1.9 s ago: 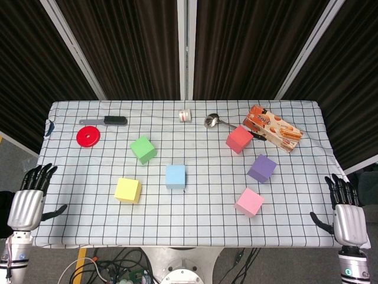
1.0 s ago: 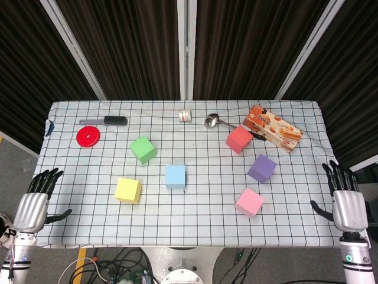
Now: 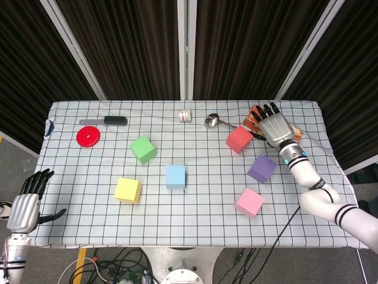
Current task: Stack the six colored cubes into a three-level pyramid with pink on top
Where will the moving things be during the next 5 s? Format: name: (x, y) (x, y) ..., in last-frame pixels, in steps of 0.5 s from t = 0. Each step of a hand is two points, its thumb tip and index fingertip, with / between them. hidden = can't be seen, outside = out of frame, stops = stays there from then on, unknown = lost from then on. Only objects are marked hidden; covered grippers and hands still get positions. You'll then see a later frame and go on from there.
red cube: (239, 139) (239, 139) (239, 139) (240, 140) (234, 136) (219, 149) (212, 164) (205, 174) (200, 175) stops
right robot hand: (260, 135)/(251, 111) (248, 142)/(238, 121) (243, 144)/(230, 121) (241, 145)/(228, 121) (242, 144)/(226, 114) (228, 156)/(210, 122) (215, 169)/(202, 138) (205, 178)/(194, 149) (200, 178)/(189, 150) stops

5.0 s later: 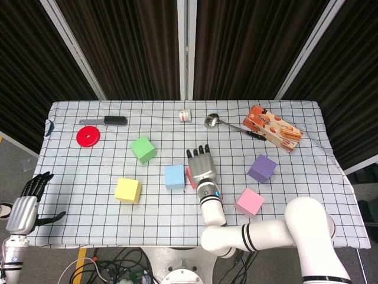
red cube: (198, 175) (198, 175) (198, 175) (198, 175) (198, 175) (198, 174) (197, 174) (196, 174) (193, 175) (192, 174) (190, 174)
left robot hand: (66, 212)/(54, 174) (67, 212)/(56, 175) (72, 211)/(63, 173) stops
right robot hand: (198, 179)/(187, 150) (200, 185)/(190, 148) (209, 183)/(194, 149) (209, 182)/(194, 149) (205, 181)/(190, 151) (203, 180)/(188, 151) (202, 181)/(189, 150) (200, 181)/(189, 150) (197, 182)/(187, 150) (195, 182)/(185, 150) (193, 182)/(184, 150)
human hand: outside outside outside outside outside (18, 160)/(25, 158) (12, 167)/(20, 169) (9, 171)/(17, 175) (9, 168)/(19, 172) stops

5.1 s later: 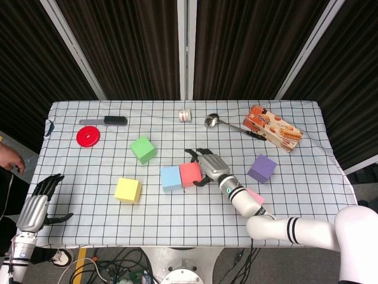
left robot hand: (73, 214)/(64, 176) (73, 214)/(65, 176) (73, 214)/(65, 176) (73, 214)/(65, 176) (73, 214)/(65, 176) (73, 214)/(66, 176) (73, 214)/(65, 176) (73, 214)/(65, 176) (75, 213)/(68, 175) (92, 207)/(90, 169) (117, 202)/(123, 167)
right robot hand: (193, 182)/(184, 150) (193, 183)/(184, 151) (192, 186)/(182, 153) (192, 186)/(182, 153) (191, 185)/(182, 151) (192, 183)/(181, 150) (191, 182)/(179, 149) (190, 184)/(178, 150) (193, 182)/(183, 146) (214, 164)/(209, 122) (243, 156)/(246, 111)
human hand: (11, 169)/(21, 173) (10, 169)/(21, 172) (11, 174)/(19, 175) (9, 179)/(16, 177) (11, 179)/(18, 178) (3, 191)/(8, 196) outside outside outside outside outside

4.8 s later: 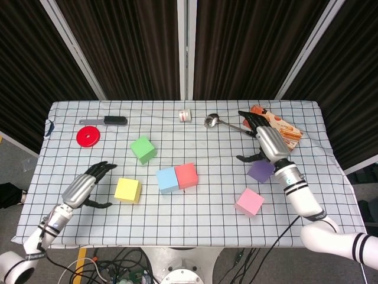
yellow cube: (128, 191) (128, 191) (130, 185) (135, 181) (138, 183) (141, 186) (145, 186) (147, 184) (149, 182) (152, 180) (154, 180)
left robot hand: (112, 204)/(117, 165) (125, 199)/(133, 169) (128, 194)/(132, 167) (134, 190)/(135, 164) (138, 192)/(137, 167) (141, 195)/(139, 169) (146, 195)/(144, 169) (148, 193)/(146, 167) (151, 191)/(149, 165) (154, 189)/(153, 164) (156, 188)/(155, 163)
right robot hand: (237, 156)/(239, 111) (251, 156)/(256, 112) (253, 156)/(259, 113) (256, 156)/(262, 113) (258, 156)/(264, 113) (259, 157)/(266, 115) (260, 159)/(268, 116) (262, 159)/(270, 117) (265, 159)/(273, 118) (267, 159)/(275, 118) (268, 160)/(277, 118)

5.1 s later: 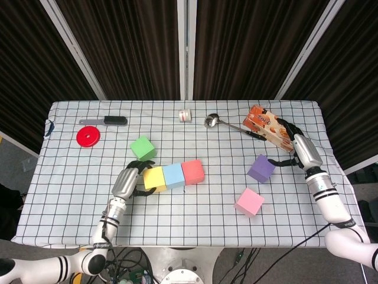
green cube: (144, 150) (144, 150) (144, 150) (144, 150) (144, 150) (144, 150) (144, 150) (144, 150) (144, 148) (150, 157) (163, 168)
left robot hand: (156, 188)/(155, 163) (158, 188)/(157, 163) (159, 190)/(157, 160) (158, 192)/(156, 158) (134, 174)/(125, 138) (139, 157)/(129, 123) (148, 157)/(138, 125) (148, 157)/(138, 127) (148, 154)/(138, 122) (154, 163)/(145, 128) (167, 176)/(164, 139)
right robot hand: (268, 160)/(277, 118) (269, 160)/(278, 120) (269, 161)/(279, 121) (270, 161)/(279, 121) (271, 159)/(281, 117) (277, 156)/(288, 114) (278, 155)/(289, 112) (280, 156)/(291, 114) (279, 155)/(289, 113) (278, 154)/(290, 112) (282, 156)/(295, 113)

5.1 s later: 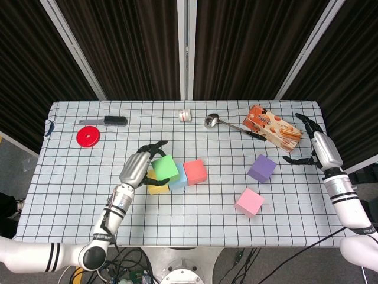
left robot hand: (169, 179)/(168, 141) (170, 183)/(172, 147) (169, 184)/(171, 147) (168, 182)/(171, 146) (168, 182)/(171, 147) (168, 182)/(170, 146) (168, 182)/(170, 146) (169, 183)/(171, 147) (167, 184)/(171, 150) (158, 187)/(162, 152) (107, 180)/(100, 147)
right robot hand: (283, 157)/(296, 114) (285, 157)/(298, 115) (285, 157)/(299, 116) (286, 158)/(299, 117) (285, 159)/(298, 118) (284, 160)/(297, 119) (284, 160)/(296, 119) (284, 160)/(296, 120) (284, 161)/(296, 120) (288, 164)/(299, 124) (281, 170)/(294, 133)

